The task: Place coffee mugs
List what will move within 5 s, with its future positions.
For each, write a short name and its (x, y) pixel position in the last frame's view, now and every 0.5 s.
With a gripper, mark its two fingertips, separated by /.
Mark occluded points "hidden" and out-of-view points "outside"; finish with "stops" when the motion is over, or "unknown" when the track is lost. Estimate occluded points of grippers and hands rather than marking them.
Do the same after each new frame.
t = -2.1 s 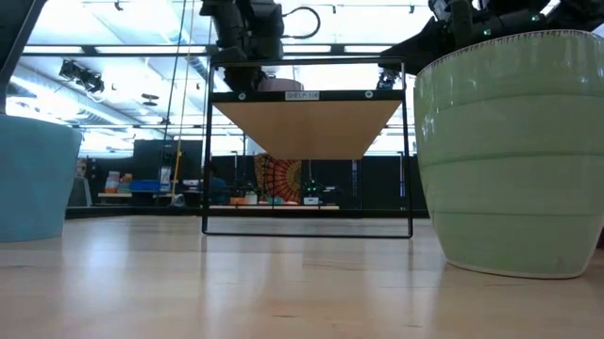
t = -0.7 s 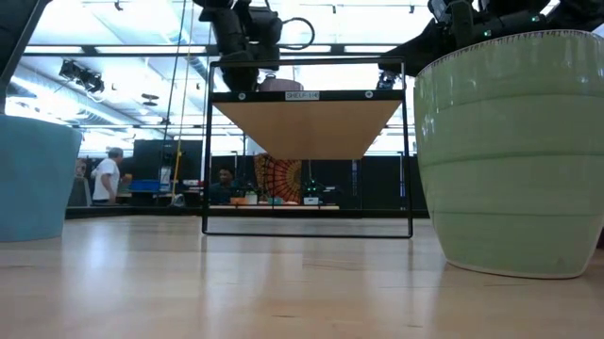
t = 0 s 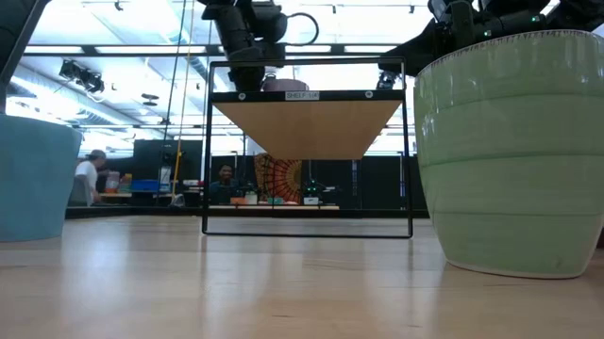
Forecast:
robot's left gripper: (261, 117)/(261, 114) (259, 117)/(257, 113) (250, 99)/(247, 95) (265, 64)/(256, 67) (290, 71)/(284, 77) (290, 85)/(284, 92) (288, 85)/(283, 92) (290, 68)/(284, 71) (266, 64)/(263, 61) (248, 103)/(245, 100) (224, 101)/(219, 96)
robot's right gripper: (379, 58)/(377, 65) (380, 56)/(377, 64) (379, 56)/(377, 63) (379, 56)/(378, 64) (380, 56)/(377, 63) (380, 56)/(378, 63) (380, 55)/(378, 63) (383, 68)/(380, 74) (386, 80)/(383, 86) (401, 97)/(403, 103) (435, 86)/(435, 95)

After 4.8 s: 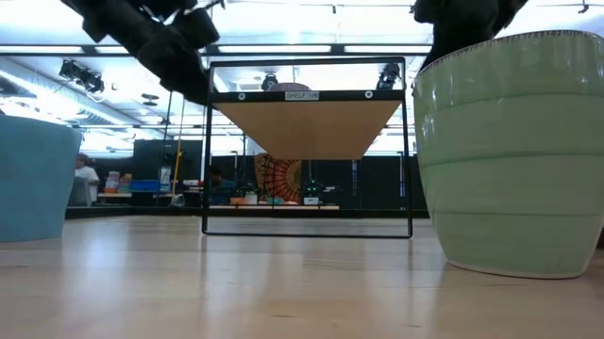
dark green speckled mug: (585, 186) (585, 186) (585, 186) (585, 186) (585, 186) (585, 186) hidden hidden (428, 87) (397, 78) (364, 90)
robot's left gripper: (230, 111)/(226, 106) (211, 99)/(206, 92) (206, 92)/(200, 84) (207, 93)/(202, 85) (207, 94)/(201, 87) (211, 87)/(207, 80) (221, 71)/(221, 64) (223, 27)/(223, 18) (220, 29)/(221, 20) (220, 30)/(221, 23) (225, 40)/(227, 33)
robot's right gripper: (413, 88)/(414, 96) (509, 58)/(503, 74) outside outside outside outside (573, 148)/(570, 149) (515, 121)/(514, 122) (478, 88)/(478, 90) (437, 76)/(436, 78) (398, 96)/(397, 98)

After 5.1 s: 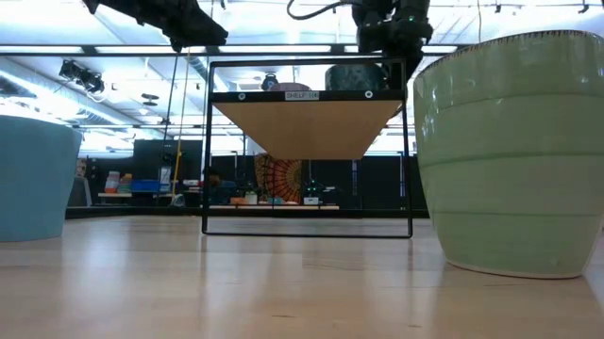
dark green speckled mug: (358, 93) (349, 97) (343, 99) stops
robot's left gripper: (226, 43)/(228, 35) (227, 41)/(228, 33) (227, 41)/(227, 32) (226, 44)/(226, 36) (225, 45)/(224, 37) (209, 52)/(204, 42) (125, 81)/(115, 64) (29, 71)/(13, 48) outside outside outside
robot's right gripper: (392, 98)/(391, 100) (381, 106)/(380, 107) (376, 106)/(375, 108) (375, 107)/(375, 111) (375, 84)/(374, 91) (390, 48)/(390, 61) (416, 51)/(415, 67) (434, 36)/(431, 56) (421, 36)/(419, 55) (410, 36)/(407, 53) (403, 39)/(401, 56)

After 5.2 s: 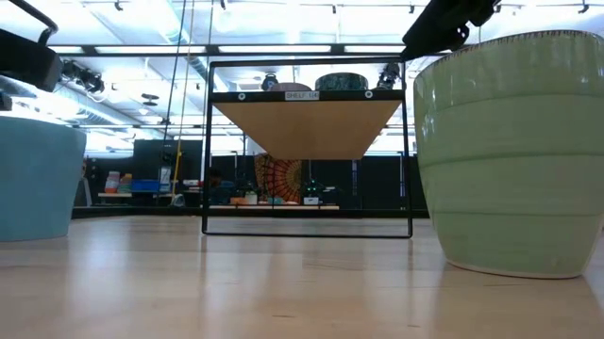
light blue mug: (16, 177) (66, 144) (160, 84) (225, 68) (269, 77) (279, 86) (280, 92) stops
robot's left gripper: outside outside (138, 89)/(135, 88) (210, 80)/(208, 79) (252, 91)/(250, 89) (250, 101)/(249, 100) (253, 103)/(251, 101) (250, 102)/(246, 99) (251, 71)/(245, 68) (278, 45)/(271, 49) (278, 59)/(272, 65)
robot's right gripper: (403, 41)/(401, 58) (408, 56)/(405, 69) (418, 84)/(415, 92) (415, 77)/(412, 88) (417, 72)/(413, 83) (417, 68)/(412, 79) (416, 67)/(411, 78) (417, 65)/(412, 77) (417, 65)/(412, 77) (414, 62)/(409, 74) (414, 60)/(409, 73)

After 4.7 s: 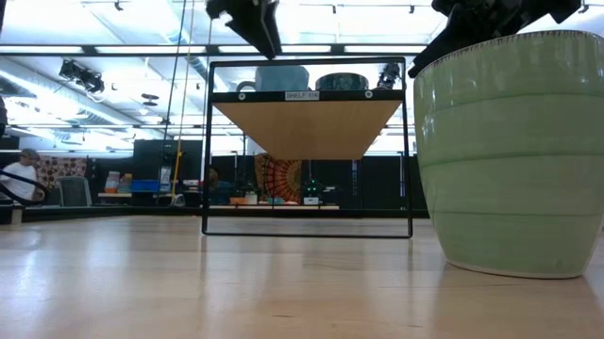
light green ribbed mug: (517, 154) (517, 154) (517, 154) (517, 154) (517, 154) (517, 154) (517, 154) (517, 154) (517, 154) (517, 154) (499, 156)
robot's left gripper: (278, 53)/(272, 58) (279, 57)/(274, 64) (281, 48)/(274, 52) (282, 63)/(274, 68) (280, 66)/(274, 70) (280, 43)/(275, 48) (262, 44)/(257, 44) (234, 53)/(230, 48) (214, 78)/(213, 68) (212, 71)/(209, 59) (211, 71)/(209, 60)
robot's right gripper: (414, 62)/(409, 74) (414, 61)/(409, 73) (414, 61)/(409, 73) (415, 59)/(409, 72) (415, 58)/(409, 72) (415, 61)/(410, 74) (444, 63)/(435, 77) (494, 53)/(478, 77) outside/(580, 70) outside (599, 139)/(572, 153)

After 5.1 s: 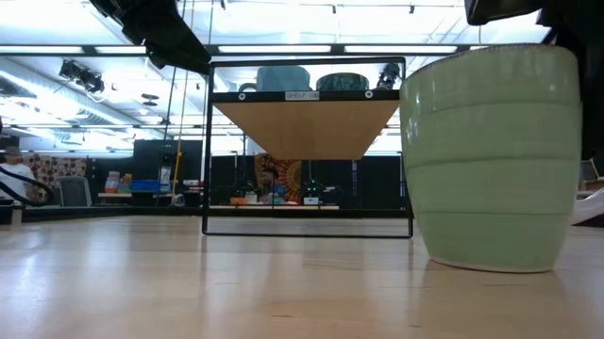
light green ribbed mug: (494, 156) (517, 111) (461, 81) (405, 52) (368, 42) (358, 64) (349, 81) stops
robot's left gripper: (211, 71)/(209, 60) (211, 72)/(208, 60) (215, 65)/(213, 52) (234, 23)/(235, 8) (241, 37)/(242, 27) (241, 40)/(242, 30) (241, 39)/(241, 28) (241, 38)/(241, 28) (240, 39)/(241, 28) (232, 48)/(232, 38) (226, 55)/(225, 45)
robot's right gripper: (595, 144)/(576, 153) outside/(590, 111) outside outside (404, 44)/(401, 48) (383, 77)/(381, 81) (378, 85)/(377, 89) (377, 88)/(376, 93) (380, 86)/(377, 93) (404, 47)/(398, 64) (531, 4)/(503, 37)

